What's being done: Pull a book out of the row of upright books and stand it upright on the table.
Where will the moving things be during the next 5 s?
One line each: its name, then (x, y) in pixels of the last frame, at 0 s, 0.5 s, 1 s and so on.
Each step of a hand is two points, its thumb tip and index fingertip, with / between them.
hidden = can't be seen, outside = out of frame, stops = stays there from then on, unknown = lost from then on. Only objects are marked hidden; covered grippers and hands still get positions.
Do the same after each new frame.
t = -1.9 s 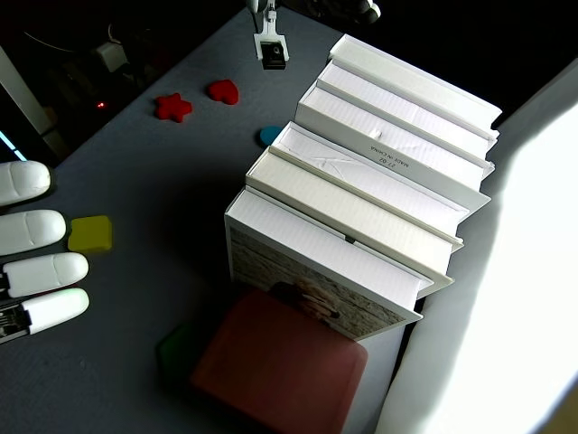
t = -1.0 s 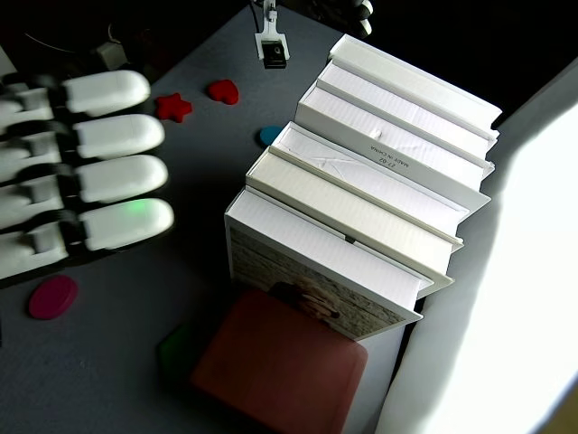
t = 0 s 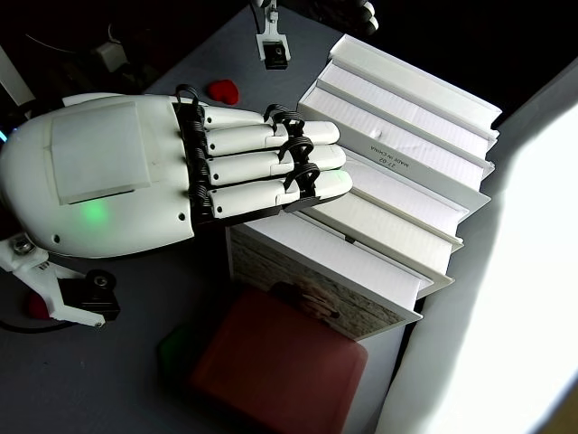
Fashion India book: (338, 222) (315, 195) (269, 163) (246, 150) (246, 150) (246, 150) (242, 153) (218, 159) (175, 133) (144, 129) (151, 136)
white book with stone wall portrait cover: (311, 279) (309, 281) (309, 281) (309, 280) (309, 280) (309, 280) (306, 285) (294, 303) (297, 297) (307, 279) (307, 279)
cream book: (326, 250) (324, 252) (324, 253) (324, 252) (324, 252) (324, 252) (321, 256) (310, 272) (313, 268) (322, 250) (323, 249)
left robot hand: (239, 199)/(350, 183) (181, 163)/(296, 129) (115, 146)/(224, 99) (62, 139)/(175, 76) (93, 126)/(205, 31) (134, 136)/(246, 14) (154, 148)/(247, 34) (148, 157)/(211, 64) (103, 123)/(163, 33) (69, 95)/(103, 38) (84, 99)/(123, 49)
right robot hand: (262, 4)/(372, 32) (261, 5)/(373, 29) (259, 5)/(372, 28) (260, 8)/(368, 32) (259, 16)/(363, 35) (260, 22)/(362, 38) (260, 27)/(365, 43) (261, 26)/(366, 43) (261, 31)/(362, 44) stops

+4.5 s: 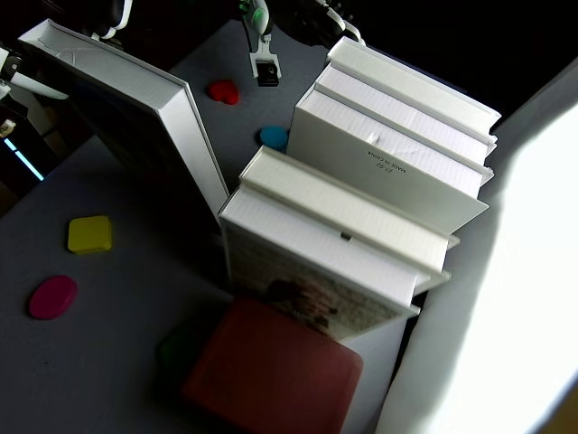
Fashion India book: (144, 129) (151, 136) (158, 142) (173, 160) (178, 163) (183, 153) (205, 138) (229, 134) (246, 126) (247, 123) (251, 126)
left robot hand: (69, 95)/(103, 38) (84, 99)/(123, 49) (99, 102)/(144, 59) (113, 109)/(167, 78) (116, 105)/(174, 77) (116, 95)/(202, 78) (163, 93)/(270, 71) (187, 84)/(305, 40) (172, 72)/(299, 13) (64, 259)/(169, 202) (0, 358)/(68, 296)
right robot hand: (261, 33)/(363, 45) (264, 33)/(363, 44) (266, 33)/(364, 43) (269, 34)/(366, 44) (271, 44)/(364, 45) (272, 52)/(364, 46) (275, 52)/(366, 47) (275, 50)/(359, 46) (273, 45)/(359, 43) (268, 31)/(362, 41) (265, 15)/(367, 31)

